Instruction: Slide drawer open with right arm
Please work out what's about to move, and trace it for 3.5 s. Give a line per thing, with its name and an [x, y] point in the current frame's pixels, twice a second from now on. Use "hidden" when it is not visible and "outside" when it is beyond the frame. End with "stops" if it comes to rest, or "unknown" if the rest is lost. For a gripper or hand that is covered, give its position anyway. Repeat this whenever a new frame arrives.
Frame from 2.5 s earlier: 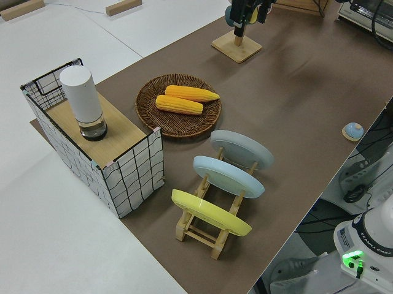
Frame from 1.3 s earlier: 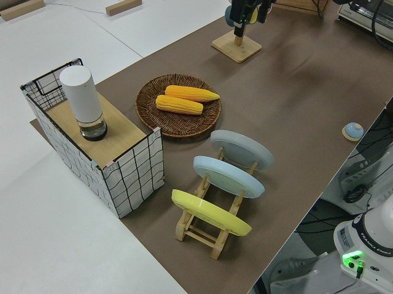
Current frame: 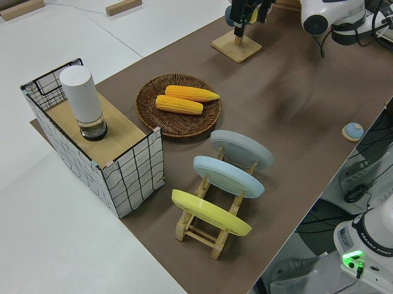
wooden drawer: hidden hidden hidden [310, 1] [317, 2] stops

